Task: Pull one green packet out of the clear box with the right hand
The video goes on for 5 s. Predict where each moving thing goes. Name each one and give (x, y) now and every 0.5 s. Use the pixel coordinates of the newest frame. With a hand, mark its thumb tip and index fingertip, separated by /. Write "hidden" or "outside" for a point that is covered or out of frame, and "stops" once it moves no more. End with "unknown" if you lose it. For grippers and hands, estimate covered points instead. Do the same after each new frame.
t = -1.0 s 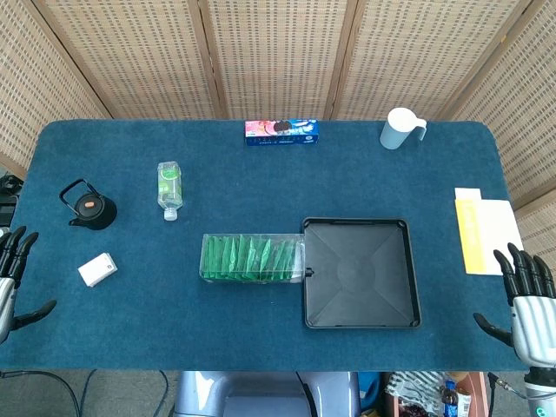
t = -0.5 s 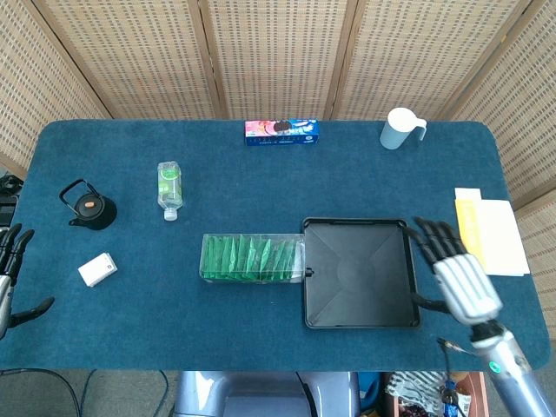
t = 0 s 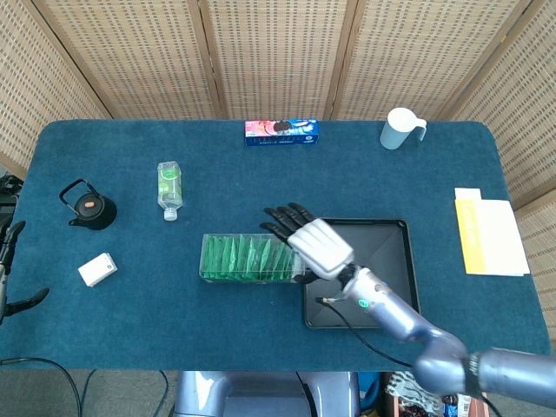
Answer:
clear box with hinged lid: (252, 258) (252, 258) (249, 255) (248, 247) (249, 235) stops
left robot hand: (48, 290)/(24, 222) (49, 289)/(26, 222) (50, 289)/(27, 222) (48, 288)/(25, 220) (47, 286)/(24, 218) (53, 287)/(33, 219) (56, 287)/(38, 220) stops
right robot hand: (294, 278)/(261, 226) (277, 278)/(249, 233) (269, 262)/(253, 234) (266, 223)/(256, 196) (270, 198)/(261, 174) (264, 228)/(248, 203) (257, 255)/(238, 236) (254, 259)/(239, 244) (253, 258)/(242, 245) stops

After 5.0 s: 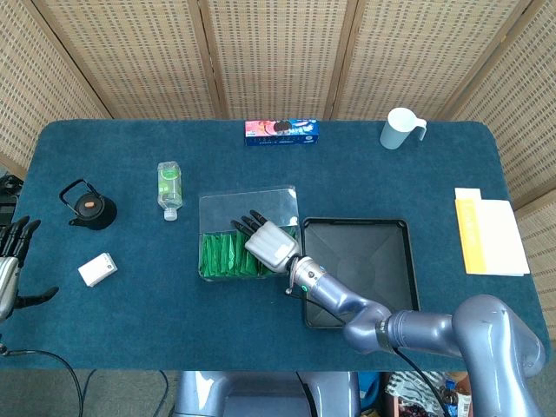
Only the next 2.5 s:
green packet: (248, 255) (248, 254) (248, 252) (259, 239) (315, 247) (338, 275)
right robot hand: (252, 255)/(244, 246) (251, 253)/(244, 245) (249, 248)/(242, 241) (261, 237)/(254, 228) (321, 248)/(311, 236) (342, 271)/(327, 253)

